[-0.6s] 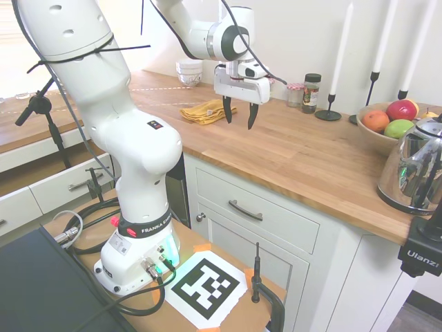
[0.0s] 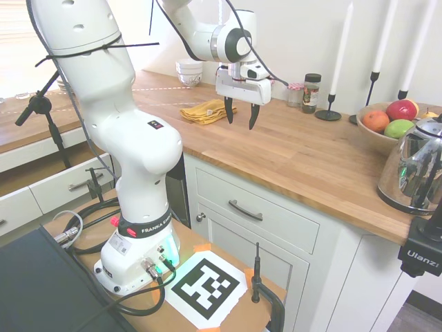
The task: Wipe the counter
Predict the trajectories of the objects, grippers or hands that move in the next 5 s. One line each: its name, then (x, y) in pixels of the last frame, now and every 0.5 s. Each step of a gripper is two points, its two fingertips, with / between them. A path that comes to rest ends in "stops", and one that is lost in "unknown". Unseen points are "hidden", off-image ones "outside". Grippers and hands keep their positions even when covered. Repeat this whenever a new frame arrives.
yellow cloth: (208, 112) (208, 112) (208, 112) (208, 112) (208, 112) (208, 112) (208, 112) (209, 112) (211, 112) (213, 112) (219, 113)
gripper: (250, 126)/(232, 121) (249, 118)/(231, 114) (236, 108)/(218, 106) (224, 102)/(207, 100) (219, 101)/(202, 100) (217, 107)/(200, 106) (219, 109)/(203, 108) (220, 109)/(203, 108) (220, 109)/(209, 108) (218, 109)/(214, 109) (220, 109)/(219, 109)

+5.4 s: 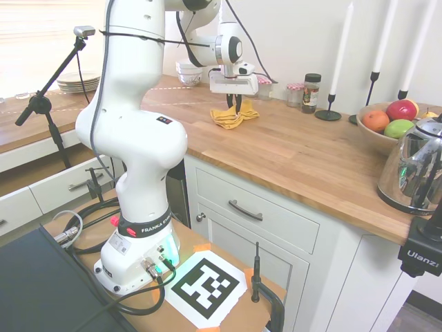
yellow cloth: (234, 115) (260, 120) (285, 128) (305, 136) (311, 138) (291, 130) (266, 123) (238, 116) (219, 111) (211, 109) (211, 109)
gripper: (237, 112)/(235, 112) (263, 118)/(261, 118) (287, 125)/(286, 124) (307, 132)/(306, 132) (313, 135)/(311, 134) (294, 127)/(293, 127) (269, 119)/(267, 119) (240, 113)/(239, 113) (221, 108)/(219, 108) (215, 106)/(214, 106) (215, 106)/(213, 106)

